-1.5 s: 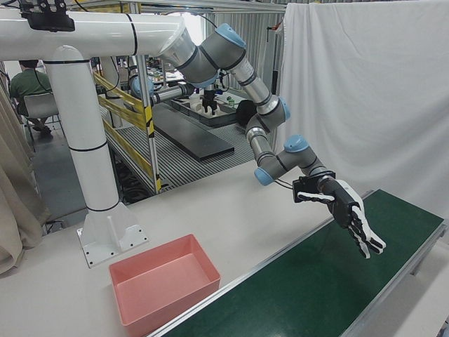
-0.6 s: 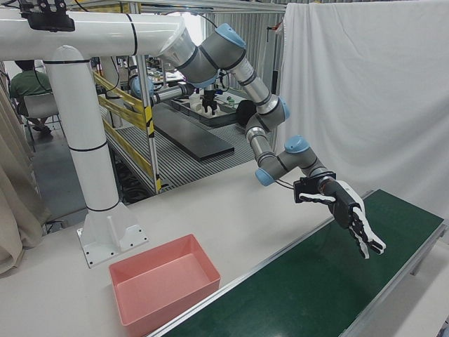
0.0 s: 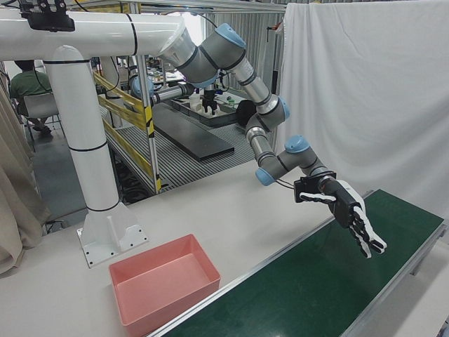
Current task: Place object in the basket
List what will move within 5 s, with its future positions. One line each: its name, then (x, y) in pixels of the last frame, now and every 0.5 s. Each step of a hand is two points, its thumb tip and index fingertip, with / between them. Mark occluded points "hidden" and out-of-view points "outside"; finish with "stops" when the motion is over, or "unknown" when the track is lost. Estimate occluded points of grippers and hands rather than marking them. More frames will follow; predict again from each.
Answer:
clear plastic bottle with red cap: hidden hidden hidden hidden hidden hidden hidden hidden hidden (184, 336) (200, 336)
five-fingered robot hand: (300, 195)/(385, 245) (300, 195)/(385, 245) (300, 195)/(385, 245) (300, 195)/(384, 246) (300, 196)/(385, 247) (300, 199)/(386, 249) (301, 201)/(387, 251) (294, 206)/(382, 259) (287, 211)/(377, 268) (280, 217)/(373, 276) (266, 229)/(352, 296)

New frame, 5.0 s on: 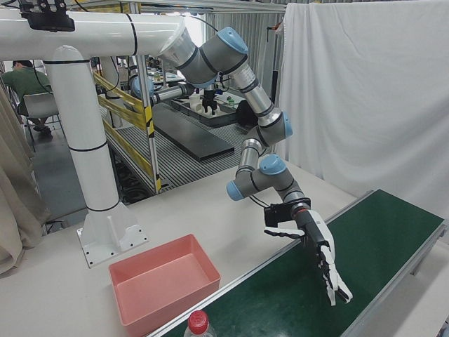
clear plastic bottle with red cap: (201, 336) (216, 336) (230, 335) (242, 325) (253, 315) (264, 307) (275, 299) (284, 289) (290, 278) (284, 262) (253, 244)
five-fingered robot hand: (265, 230)/(351, 297) (261, 233)/(350, 300) (258, 236)/(350, 302) (256, 239)/(348, 305) (254, 243)/(345, 311) (252, 249)/(343, 320) (250, 255)/(340, 330) (260, 266)/(312, 306) (269, 273)/(286, 283) (266, 259)/(279, 268) (238, 240)/(247, 249)

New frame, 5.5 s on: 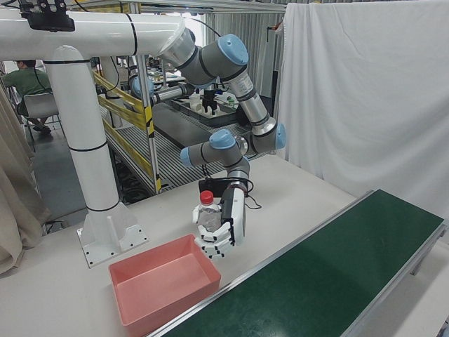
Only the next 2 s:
clear plastic bottle with red cap: (209, 223) (174, 232) (165, 245) (164, 261) (164, 276)
five-fingered robot hand: (195, 219)/(200, 227) (162, 224)/(163, 236) (156, 213)/(156, 235) (158, 196)/(159, 231) (161, 179)/(163, 227)

